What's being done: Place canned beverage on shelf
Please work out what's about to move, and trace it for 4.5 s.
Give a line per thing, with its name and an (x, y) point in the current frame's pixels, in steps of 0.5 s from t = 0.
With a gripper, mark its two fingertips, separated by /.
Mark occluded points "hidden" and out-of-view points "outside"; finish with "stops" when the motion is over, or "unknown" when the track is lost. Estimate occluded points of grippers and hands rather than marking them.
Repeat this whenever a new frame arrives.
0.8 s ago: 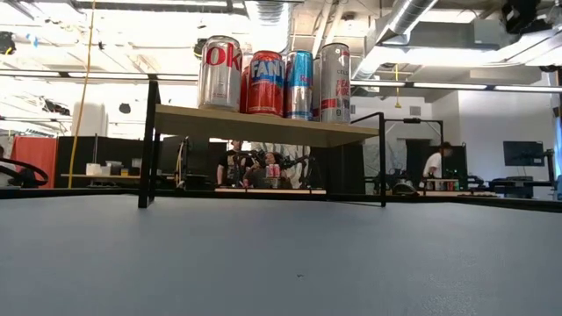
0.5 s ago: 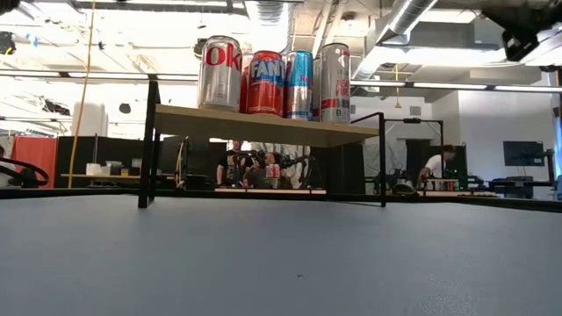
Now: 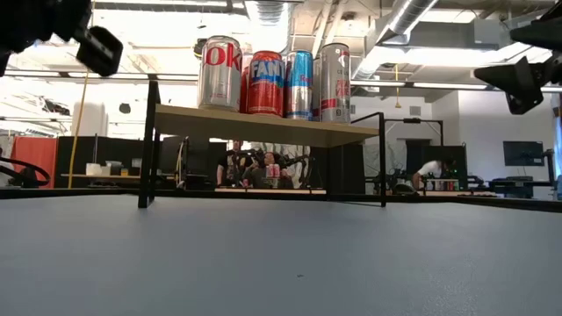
robot's left gripper: outside outside outside outside (119, 37)/(118, 37) (113, 71)/(112, 71) stops
robot's right gripper: (512, 41)/(477, 74) (503, 54)/(473, 74) stops

